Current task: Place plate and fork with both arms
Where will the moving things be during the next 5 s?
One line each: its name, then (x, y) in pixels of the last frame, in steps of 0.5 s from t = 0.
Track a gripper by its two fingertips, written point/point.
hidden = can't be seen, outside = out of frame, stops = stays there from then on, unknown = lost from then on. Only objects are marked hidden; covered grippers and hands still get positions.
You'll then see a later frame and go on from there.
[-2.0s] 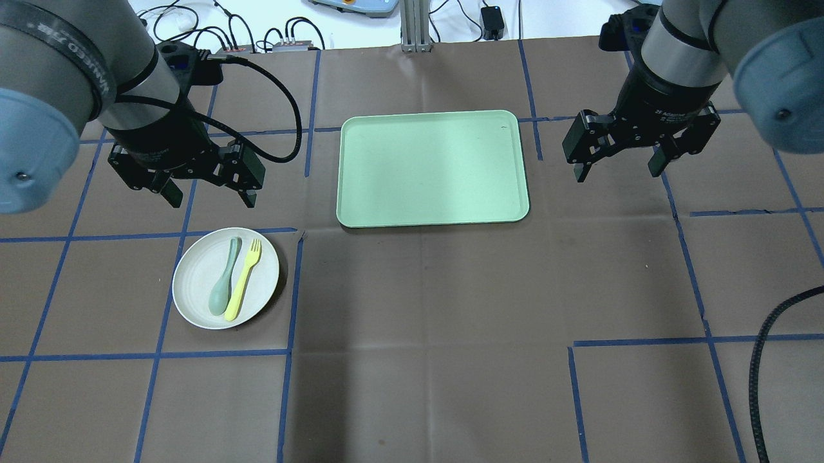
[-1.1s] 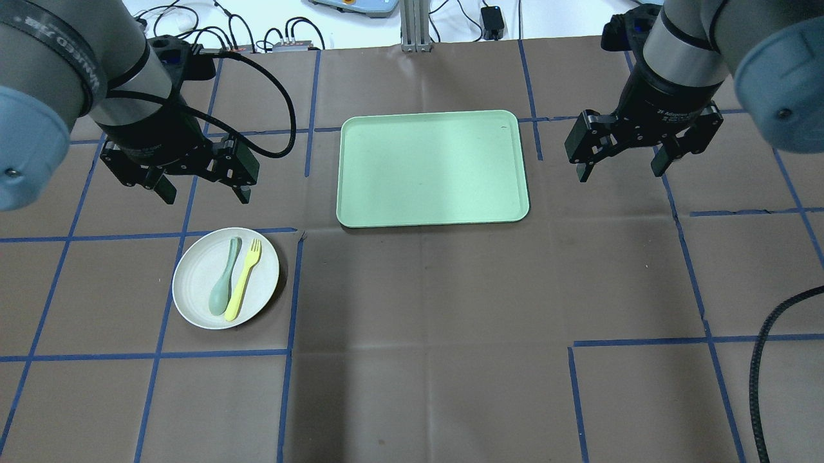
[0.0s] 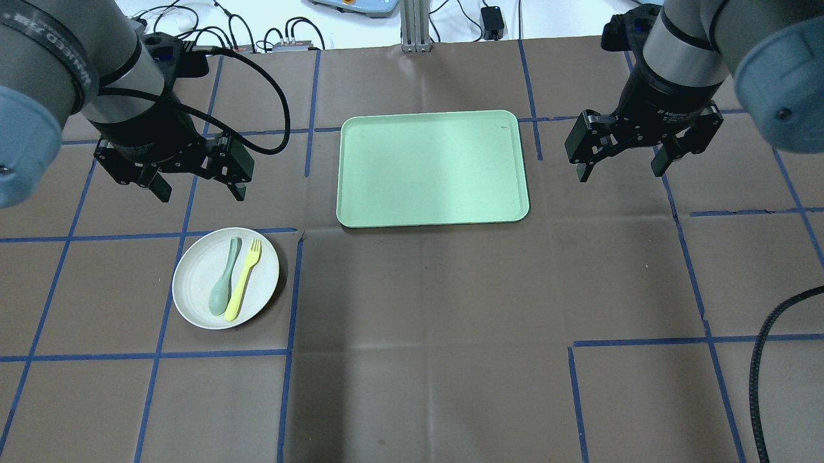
robot's left gripper: (172, 196)/(239, 195) (164, 205)/(234, 204) (144, 218)/(206, 218) (129, 240)/(179, 240) (145, 249)/(188, 248) (150, 252)/(186, 251) (160, 264)/(189, 263) (168, 272)/(192, 270) (180, 273)/(191, 272) (183, 273)/(191, 272) (186, 272)/(188, 272)

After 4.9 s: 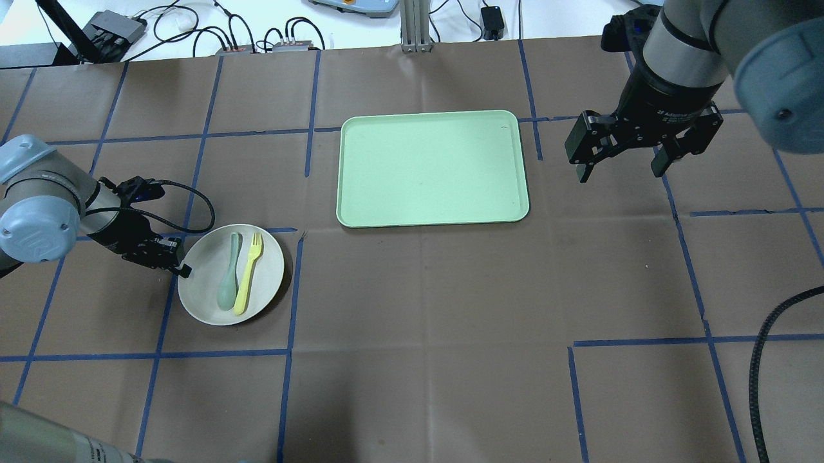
white round plate: (230, 274) (235, 264) (254, 240) (301, 201) (361, 170) (395, 159) (407, 159) (416, 159) stops
yellow plastic fork: (249, 273) (253, 263) (272, 239) (318, 202) (377, 172) (409, 162) (420, 161) (429, 161) stops
pale green spoon: (230, 274) (234, 264) (253, 240) (299, 202) (358, 172) (391, 160) (403, 160) (412, 160) stops
robot's left gripper: (186, 273)/(189, 273) (188, 266)/(189, 266) (199, 247)/(200, 247) (252, 197)/(254, 197) (329, 159)/(330, 159) (360, 150)/(361, 150) (365, 153)/(366, 153) (370, 156)/(372, 156) stops

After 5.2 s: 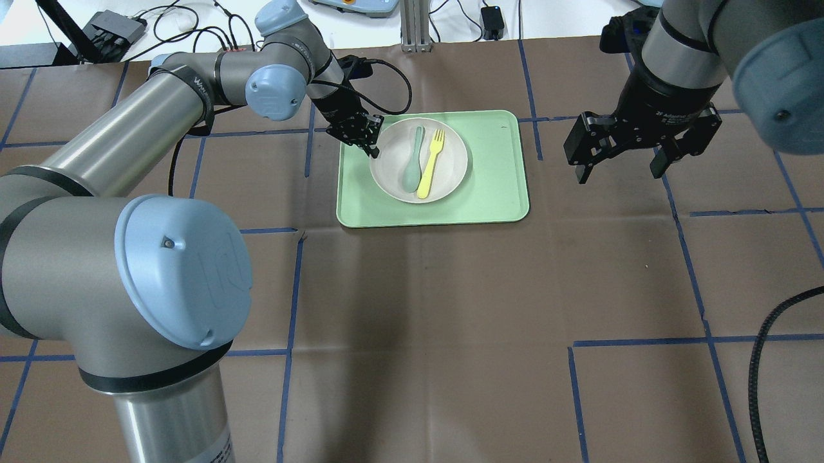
robot's left gripper: (372, 154)/(374, 153) (370, 153)/(377, 152) (336, 129)/(372, 127) (265, 119)/(318, 119) (201, 159)/(265, 163) (180, 196)/(245, 202) (158, 203)/(224, 210) (155, 200)/(222, 209) (172, 194)/(238, 206) (175, 192)/(241, 204) (177, 183)/(242, 195)
robot's right gripper: (583, 177)/(651, 172) (583, 177)/(651, 172) (583, 177)/(652, 172) (583, 177)/(652, 172) (583, 177)/(650, 172) (582, 176)/(650, 172) (582, 165)/(650, 160) (557, 108)/(623, 105) (468, 87)/(524, 86) (419, 121)/(469, 121) (417, 144)/(462, 144)

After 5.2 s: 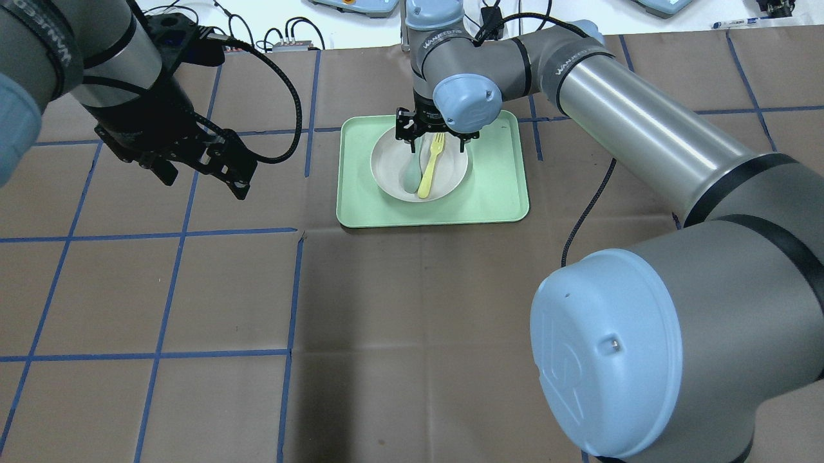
yellow plastic fork: (431, 165) (431, 165) (431, 165) (431, 165) (431, 165) (431, 165) (432, 165) (432, 164) (430, 155) (449, 145) (478, 135)
robot's right gripper: (418, 148)/(462, 148) (420, 154)/(461, 154) (426, 160)/(452, 161) (427, 164)/(448, 165) (426, 168)/(447, 168) (425, 169)/(446, 170) (425, 171)/(446, 171) (432, 170)/(440, 171) (430, 164)/(439, 164) (430, 148)/(439, 148) (464, 139)/(473, 138)

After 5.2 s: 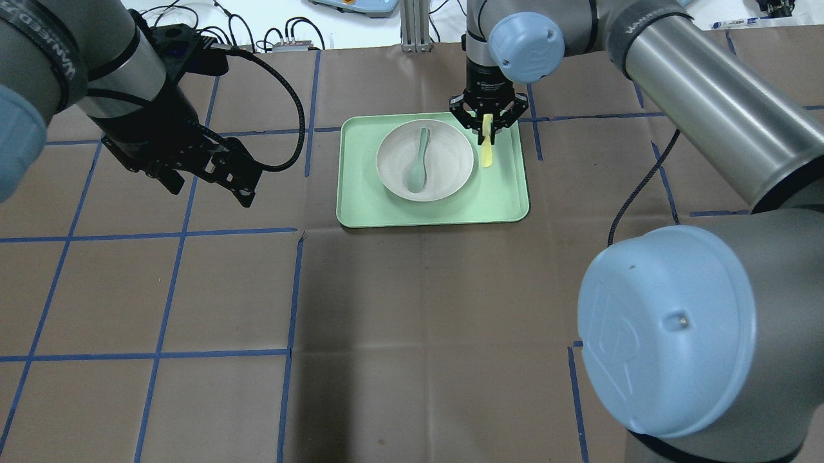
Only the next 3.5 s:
yellow plastic fork: (488, 132) (508, 147) (504, 153) stops
robot's left gripper: (183, 189)/(248, 200) (185, 190)/(249, 201) (187, 196)/(251, 207) (189, 206)/(252, 217) (190, 207)/(253, 218) (189, 207)/(252, 218) (192, 208)/(255, 218) (187, 213)/(250, 224)
robot's right gripper: (483, 141)/(492, 141) (506, 151)/(515, 151) (500, 159)/(508, 159) (492, 151)/(518, 151) (515, 142)/(564, 136) (572, 161)/(632, 154) (589, 174)/(658, 167) (586, 173)/(655, 167)

